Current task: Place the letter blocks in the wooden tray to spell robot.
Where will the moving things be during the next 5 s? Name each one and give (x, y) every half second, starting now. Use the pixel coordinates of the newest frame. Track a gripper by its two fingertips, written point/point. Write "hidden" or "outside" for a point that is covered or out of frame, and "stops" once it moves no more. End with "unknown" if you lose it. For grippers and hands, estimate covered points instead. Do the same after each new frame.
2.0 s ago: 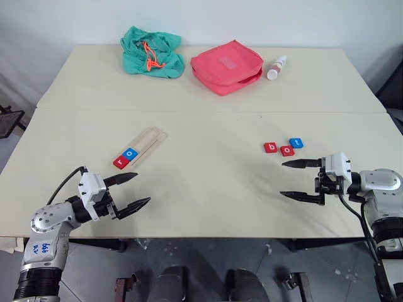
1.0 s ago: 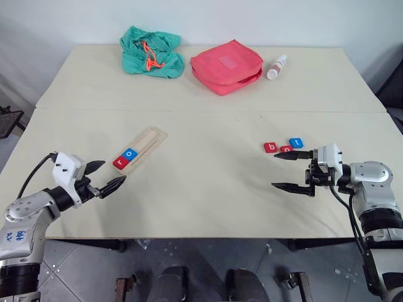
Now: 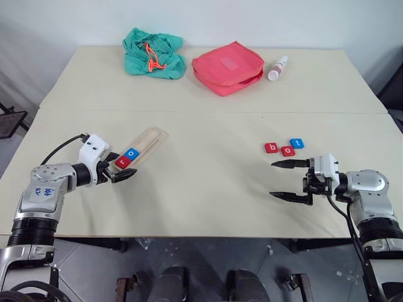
wooden tray: (141, 150) (177, 162) (214, 173) (240, 183) (247, 186) (249, 192) (247, 191) stops
red letter r block: (123, 162) (158, 169) (187, 177) (211, 185) (219, 186) stops
blue letter o block: (132, 154) (172, 163) (205, 172) (228, 182) (236, 184) (238, 188) stops
left gripper: (120, 155)/(137, 170) (154, 162)/(164, 182) (188, 166)/(193, 190) (213, 175)/(216, 199) (221, 177)/(224, 200) (225, 177)/(227, 205) (212, 173)/(215, 199) (194, 168)/(197, 197) (182, 166)/(185, 196) (172, 164)/(176, 195) (172, 165)/(177, 195)
right gripper: (271, 164)/(269, 193) (274, 161)/(271, 189) (293, 164)/(289, 193) (302, 167)/(297, 196) (305, 167)/(298, 196) (306, 167)/(299, 196) (307, 165)/(299, 194) (310, 167)/(297, 190) (311, 172)/(292, 189) (312, 176)/(289, 189) (295, 160)/(274, 172)

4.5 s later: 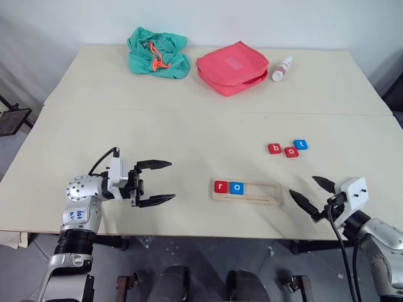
red letter b block: (275, 148) (273, 148) (271, 147) (270, 147) (268, 147) (265, 145) (277, 154) (311, 185) (301, 188) stops
left gripper: (172, 164)/(176, 195) (172, 165)/(177, 195) (173, 165)/(179, 196) (173, 166)/(179, 197) (174, 169)/(179, 200) (173, 173)/(176, 205) (174, 173)/(176, 205) (176, 176)/(176, 208) (179, 174)/(179, 205) (179, 176)/(179, 206) (177, 186)/(176, 219)
right gripper: (312, 176)/(289, 189) (295, 160)/(274, 172) (279, 144)/(258, 154) (272, 139)/(255, 148) (271, 142)/(261, 149) (269, 141)/(258, 148) (282, 151)/(270, 157) (317, 183)/(303, 187) (311, 184)/(292, 186) (315, 187)/(290, 196) (307, 175)/(300, 202)

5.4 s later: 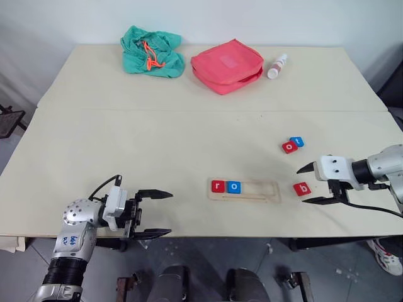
red letter b block: (302, 189) (285, 184) (268, 180) (254, 181) (251, 184) (248, 187) (245, 187) stops
left gripper: (173, 196)/(172, 230) (172, 190)/(172, 223) (172, 184)/(171, 216) (171, 180)/(171, 212) (171, 181)/(171, 213) (171, 183)/(171, 215) (173, 182)/(173, 215) (173, 182)/(173, 216) (173, 182)/(173, 216) (174, 179)/(174, 211) (176, 174)/(177, 206)
right gripper: (297, 173)/(302, 201) (281, 172)/(284, 195) (266, 171)/(267, 189) (253, 175)/(253, 189) (255, 177)/(254, 194) (256, 179)/(255, 199) (257, 183)/(255, 197) (253, 184)/(252, 193) (249, 185)/(248, 189) (271, 178)/(263, 185) (309, 167)/(289, 180)

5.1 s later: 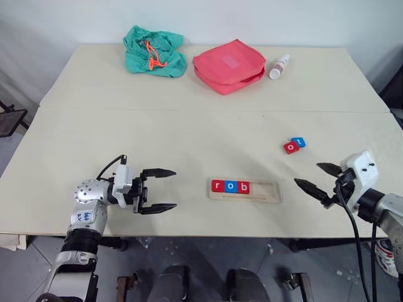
red letter o block: (292, 147) (292, 147) (291, 147) (289, 147) (287, 147) (286, 147) (285, 147) (282, 149) (284, 155) (300, 176) (292, 191)
right gripper: (316, 164)/(294, 179) (326, 167)/(302, 180) (317, 158)/(294, 170) (302, 144)/(280, 156) (296, 143)/(275, 153) (293, 143)/(272, 151) (291, 144)/(272, 151) (286, 145)/(272, 151) (288, 151)/(276, 157) (305, 172)/(292, 177) (298, 187)/(284, 188)

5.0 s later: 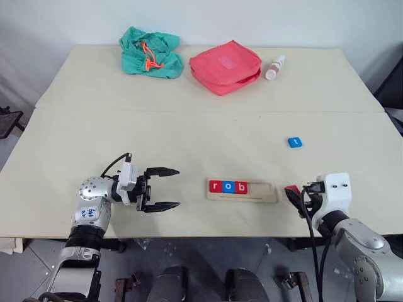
red letter o block: (292, 191) (292, 193) (292, 193) (292, 191) (292, 189) (271, 188) (255, 187) stops
left gripper: (180, 172)/(181, 203) (180, 176)/(180, 208) (178, 184)/(177, 218) (173, 187)/(175, 221) (170, 189)/(174, 222) (174, 185)/(176, 219) (177, 183)/(178, 216) (176, 184)/(176, 218) (177, 182)/(178, 215) (178, 179)/(179, 211) (181, 178)/(181, 210)
right gripper: (298, 187)/(284, 188) (306, 181)/(283, 195) (295, 177)/(292, 206) (290, 180)/(293, 203) (286, 182)/(291, 196) (267, 181)/(269, 195) (252, 180)/(251, 193) (254, 174)/(253, 201) (276, 161)/(266, 184) (314, 151)/(291, 162) (310, 141)/(289, 146)

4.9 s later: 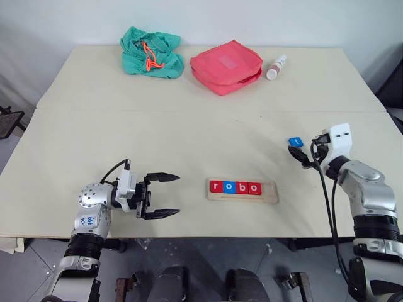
blue letter t block: (297, 143) (302, 145) (307, 147) (302, 167) (299, 182) (297, 189) (297, 189) (296, 188) (287, 184) (271, 181) (270, 186)
left gripper: (181, 177)/(181, 209) (180, 179)/(180, 212) (179, 181)/(179, 214) (176, 178)/(176, 211) (171, 176)/(171, 209) (170, 177)/(170, 210) (170, 182)/(170, 216) (169, 185)/(169, 219) (170, 182)/(171, 217) stops
right gripper: (310, 140)/(288, 146) (311, 142)/(292, 146) (313, 143)/(297, 145) (311, 162)/(291, 162) (310, 177)/(285, 176) (310, 179)/(291, 193) (305, 175)/(298, 200) (298, 178)/(297, 197) (289, 178)/(288, 191) (273, 174)/(273, 188) (272, 179)/(273, 193)

